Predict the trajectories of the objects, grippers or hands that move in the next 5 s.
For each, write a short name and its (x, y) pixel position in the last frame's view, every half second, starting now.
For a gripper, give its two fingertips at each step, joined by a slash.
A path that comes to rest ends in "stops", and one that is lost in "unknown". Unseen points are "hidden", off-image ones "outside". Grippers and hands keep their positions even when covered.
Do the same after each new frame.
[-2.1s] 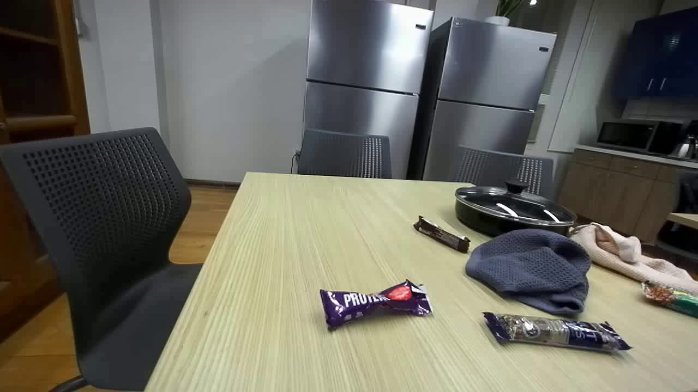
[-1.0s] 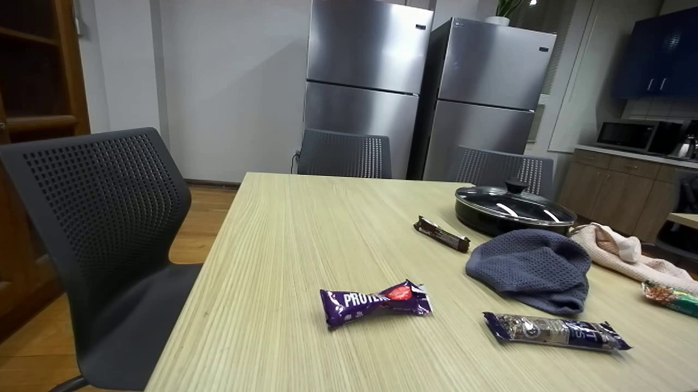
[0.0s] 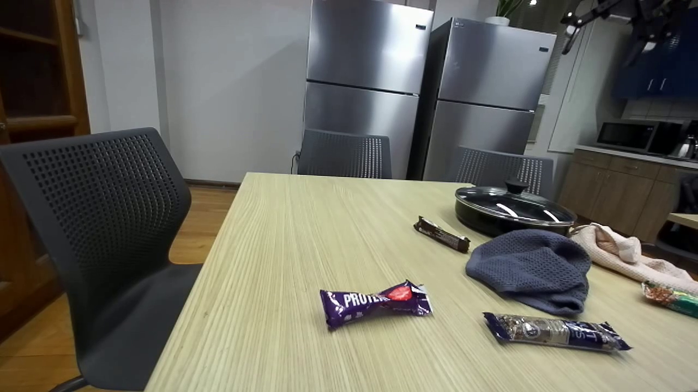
gripper: (625, 67)/(568, 54) (590, 95)/(539, 87) (577, 124)/(531, 118) (561, 155)/(520, 149) (549, 169)/(511, 163) (549, 167)/(510, 161) (546, 170)/(509, 163) (541, 184)/(504, 177) (537, 191)/(500, 184) (528, 192)/(503, 187) (527, 191)/(503, 185)

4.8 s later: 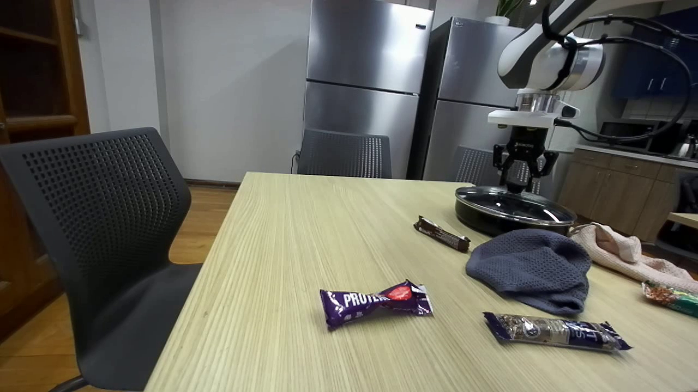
glass lid with black knob: (515, 205) (514, 191) (497, 182) (471, 180) (433, 190) (399, 203) (378, 215) (374, 228) (374, 238) (372, 244) (371, 246)
gripper: (528, 192)/(503, 187) (526, 179)/(502, 174) (516, 163)/(490, 159) (486, 162)/(460, 160) (445, 173)/(418, 171) (412, 184)/(384, 181) (392, 194)/(362, 192) (389, 204)/(359, 204) (390, 216)/(359, 216) (391, 214)/(356, 214) (400, 194)/(355, 194)

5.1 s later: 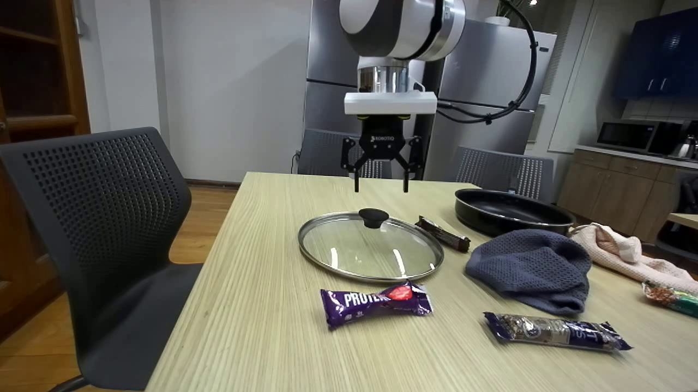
dark brown snack bar: (442, 234) (442, 234) (442, 234) (442, 234) (442, 234) (442, 234) (442, 234) (442, 234) (444, 229) (450, 215) (456, 201)
gripper: (402, 191)/(358, 192) (438, 176)/(401, 185) (456, 173)/(426, 186) (458, 177)/(427, 190) (469, 198)/(438, 212) (470, 217)/(440, 232) (472, 224)/(442, 239) (469, 226)/(440, 240) (462, 232)/(441, 242) (453, 237)/(448, 239) (458, 216)/(454, 218)

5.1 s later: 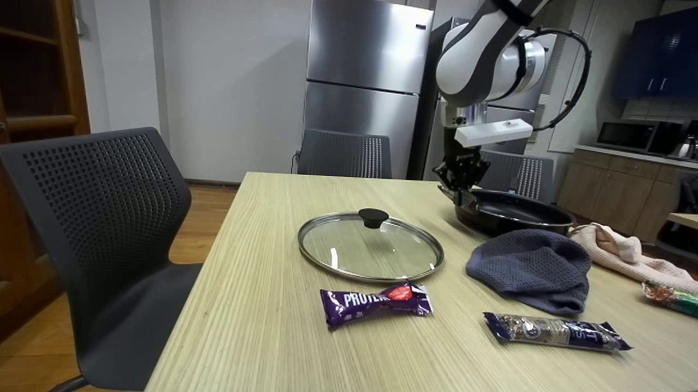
dark brown snack bar: (458, 197) (483, 171) (507, 180) (509, 200) (501, 204) (494, 208) (487, 212) stops
gripper: (462, 203)/(458, 204) (482, 177)/(478, 177) (509, 185)/(504, 184) (507, 203)/(502, 202) (508, 204)/(490, 200) (518, 185)/(482, 179) (520, 182)/(485, 179) (522, 189)/(487, 186) (546, 193)/(512, 193) (602, 212)/(577, 217) (647, 227)/(632, 240)

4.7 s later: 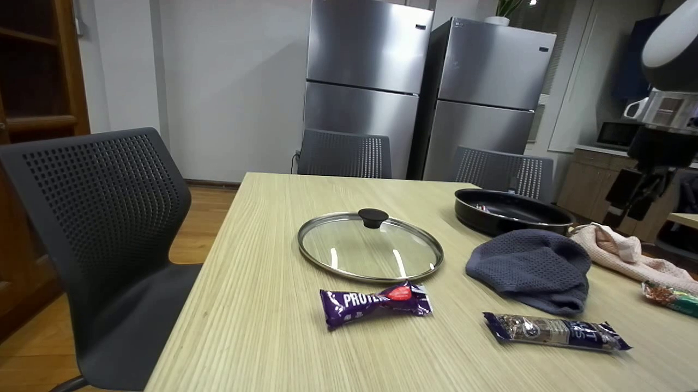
green snack bar: (681, 301) (681, 301) (681, 301) (681, 301) (681, 301) (681, 301) (683, 297) (671, 271) (635, 226) (592, 181) (556, 176)
gripper: (631, 218)/(611, 226) (657, 238)/(643, 252) (670, 259)/(661, 277) (676, 284)/(673, 306) (689, 291)/(691, 316) (685, 298)/(687, 319) (680, 303)/(680, 312) (661, 279)/(657, 283) (623, 232)/(616, 234) (583, 186)/(575, 187) (555, 169)/(545, 168)

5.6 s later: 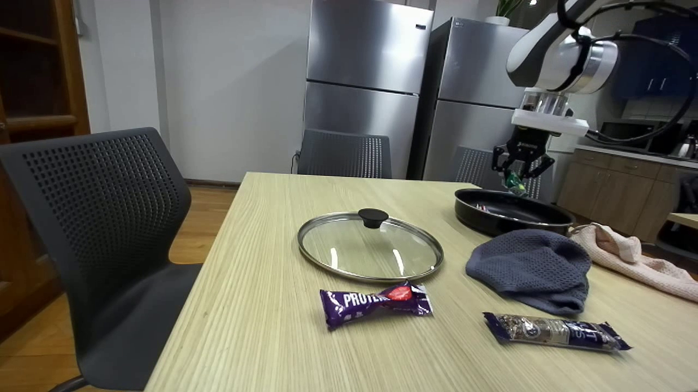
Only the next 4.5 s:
green snack bar: (514, 182) (505, 206) (505, 213) stops
gripper: (515, 191)/(506, 189) (508, 203)/(495, 200) (524, 186)/(492, 179) (535, 174)/(505, 172) (533, 177)/(511, 182) (536, 180)/(516, 186) (518, 177)/(502, 186) (506, 201)/(505, 219) (524, 238)/(541, 265) (545, 276)/(582, 311)

